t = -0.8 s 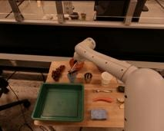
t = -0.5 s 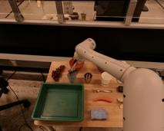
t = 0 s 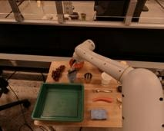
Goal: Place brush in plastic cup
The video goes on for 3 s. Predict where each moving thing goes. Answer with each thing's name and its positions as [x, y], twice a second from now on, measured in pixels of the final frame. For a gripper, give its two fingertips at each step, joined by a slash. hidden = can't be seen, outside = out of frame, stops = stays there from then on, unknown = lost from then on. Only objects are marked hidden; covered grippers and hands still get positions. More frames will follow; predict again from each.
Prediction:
small black brush: [72, 72] [72, 72] [72, 73] [72, 73] [71, 73] [70, 73] [69, 73]
robot gripper: [70, 71]/[73, 71] [70, 72]/[73, 72] [70, 72]/[73, 72] [69, 72]/[73, 72] [68, 72]/[72, 72] [67, 72]/[71, 73] [66, 73]/[70, 73]

